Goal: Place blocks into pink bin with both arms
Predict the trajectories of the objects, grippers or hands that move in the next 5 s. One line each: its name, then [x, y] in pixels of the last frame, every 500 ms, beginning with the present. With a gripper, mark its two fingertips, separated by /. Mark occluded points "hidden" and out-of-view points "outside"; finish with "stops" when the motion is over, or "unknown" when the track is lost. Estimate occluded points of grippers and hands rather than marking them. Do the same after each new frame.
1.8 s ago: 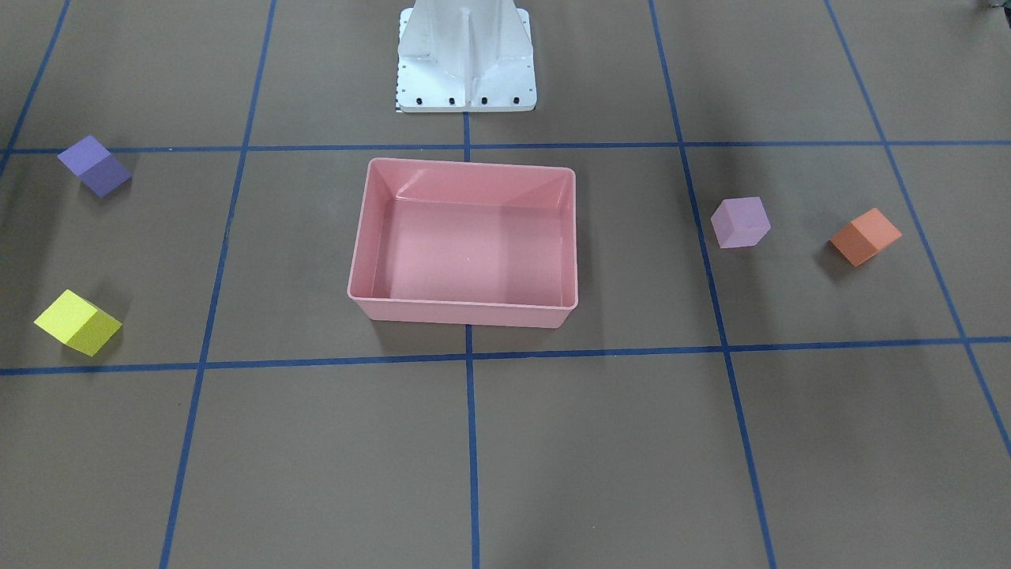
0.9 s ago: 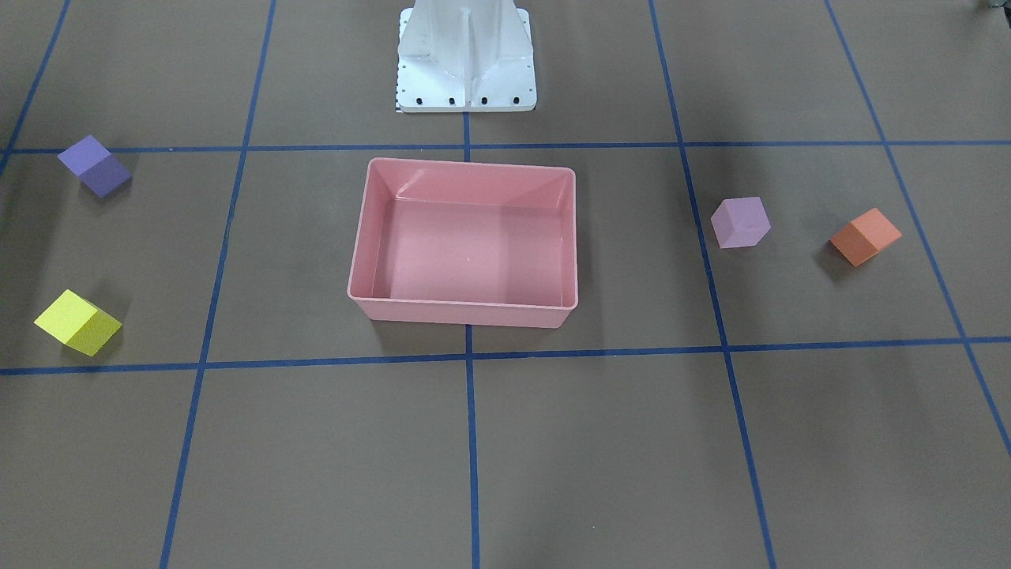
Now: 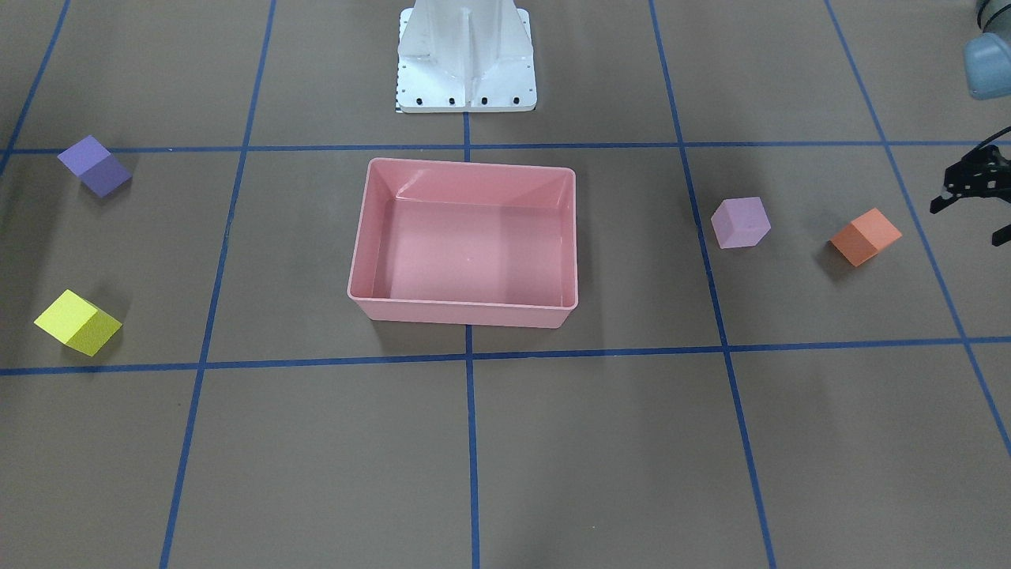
orange block: [866, 237] [866, 237] [866, 237] [866, 237] [865, 238] [860, 241] [852, 236] [729, 213] [606, 190] [523, 202] [444, 218]
robot's left gripper: [992, 241]/[934, 210] [933, 248]/[882, 212] [905, 241]/[861, 205] [901, 244]/[860, 208] [889, 257]/[850, 221] [872, 256]/[846, 231] [865, 248]/[835, 222] [795, 220]/[757, 199] [626, 200]/[587, 186] [512, 185]/[472, 176] [516, 181]/[456, 168]
robot's right gripper: outside outside outside outside outside outside outside outside outside outside [15, 303]/outside

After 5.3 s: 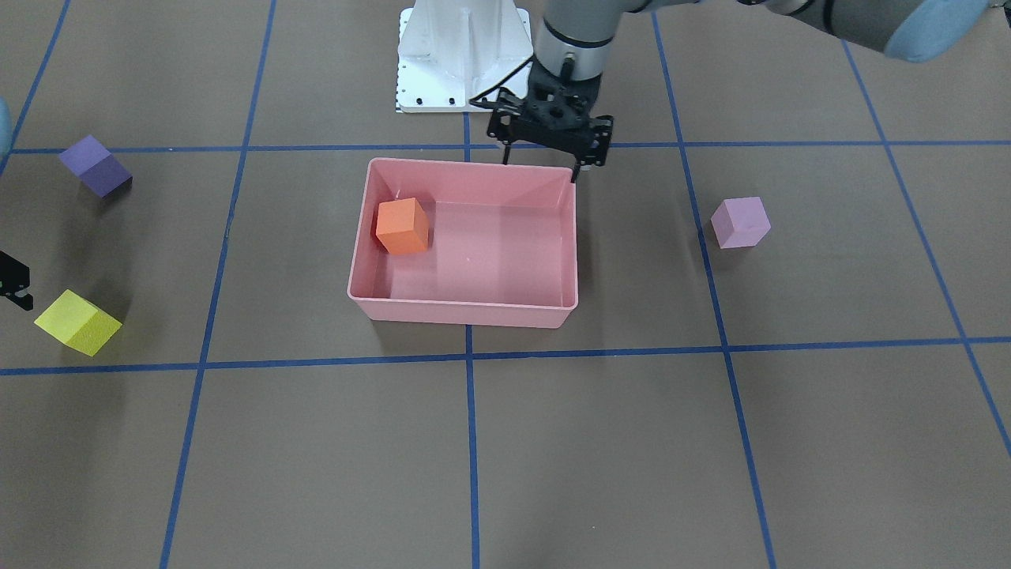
yellow block: [77, 322] [77, 322] [77, 322] [77, 322] [77, 322] [88, 322] [120, 310] [171, 292] [281, 257] [390, 223] [441, 211]
robot's left gripper: [574, 183]/[513, 165] [779, 226]/[716, 198] [922, 261]/[862, 223] [940, 269]/[881, 230] [940, 269]/[881, 230] [940, 269]/[880, 230] [939, 269]/[880, 230] [939, 268]/[879, 231] [935, 267]/[873, 242] [913, 270]/[854, 247] [880, 268]/[823, 247]
robot's right gripper: [27, 306]/outside [55, 305]/outside [63, 297]/[4, 337] [79, 297]/[25, 338] [96, 298]/[46, 338] [106, 302]/[61, 339] [125, 307]/[91, 333] [198, 272]/[157, 290] [339, 216]/[298, 222] [439, 192]/[398, 190] [468, 191]/[411, 186]

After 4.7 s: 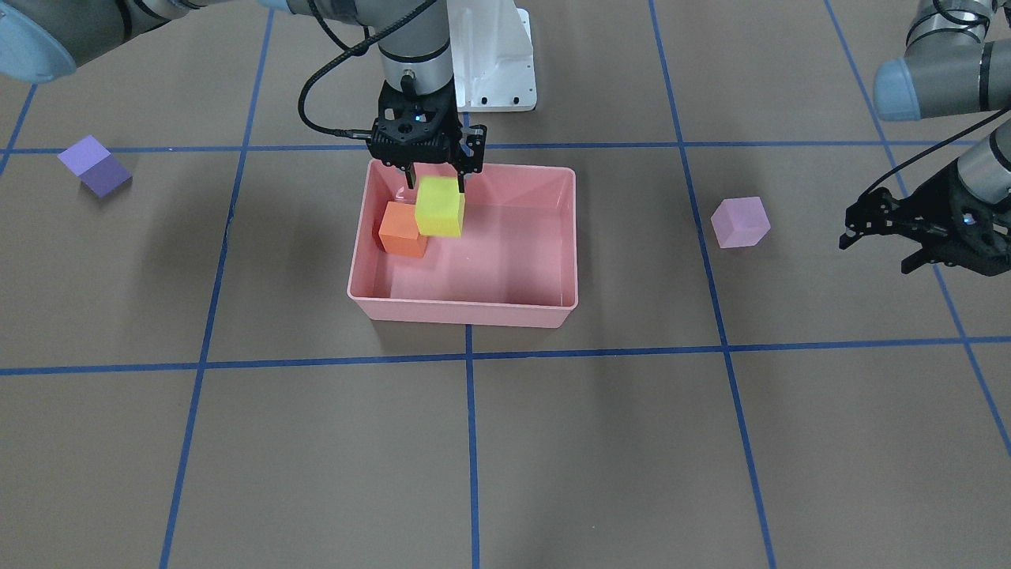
yellow block: [439, 207] [442, 214] [446, 221] stops
light pink block: [739, 221] [739, 221] [739, 221] [739, 221] [739, 221] [730, 219] [667, 206] [604, 193] [550, 185] [543, 205] [540, 213]
robot's left gripper: [900, 269]/[842, 247] [866, 261]/[812, 244] [828, 233]/[779, 225] [775, 216]/[727, 214] [766, 215]/[717, 215] [753, 217]/[714, 217] [722, 197]/[689, 195] [629, 168]/[591, 167] [559, 173]/[520, 171] [574, 174]/[512, 167] [662, 203]/[601, 189]
robot's right gripper: [458, 192]/[415, 189] [468, 191]/[407, 187] [409, 219]/[343, 222] [307, 251]/[234, 261] [285, 256]/[212, 267] [261, 260]/[186, 274] [175, 251]/[98, 269] [85, 231]/[9, 253] [62, 208]/outside [52, 195]/outside [59, 175]/outside

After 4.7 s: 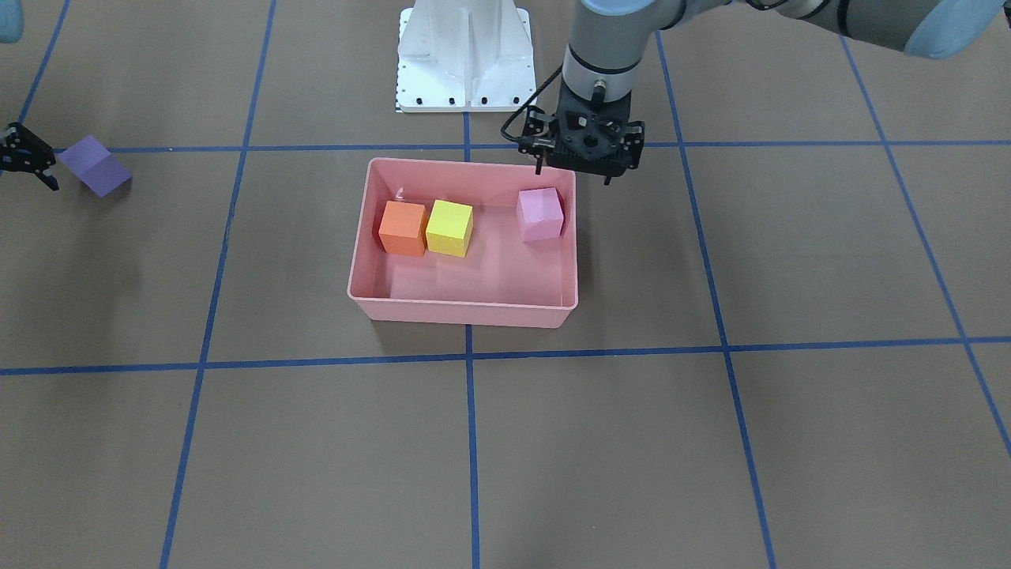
purple block: [95, 166] [95, 166] [95, 166] [95, 166] [94, 169] [99, 175] [141, 192] [184, 210] [277, 211] [392, 206] [480, 211]
robot's left gripper: [604, 183]/[542, 174] [718, 220]/[655, 203] [854, 244]/[787, 218] [882, 248]/[814, 220] [881, 247]/[814, 219] [878, 247]/[811, 219] [880, 243]/[812, 221] [973, 234]/[897, 223] outside outside outside
robot's right gripper: [53, 188]/outside [73, 168]/[14, 196] [91, 154]/[37, 183] [102, 152]/[49, 180] [116, 157]/[65, 183] [117, 165]/[77, 185] [147, 176]/[115, 195] [201, 206]/[163, 223] [296, 196]/[251, 208] [431, 202]/[386, 205] [514, 210]/[472, 208]

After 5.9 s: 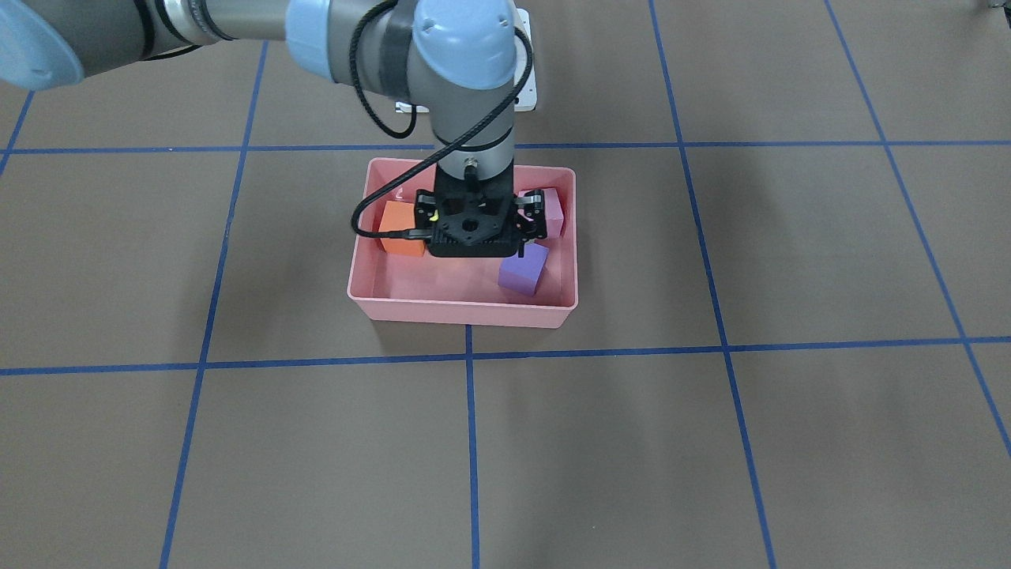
robot's right gripper: [517, 254]/[450, 254] [322, 311]/[244, 322] [74, 340]/outside outside outside outside outside stops

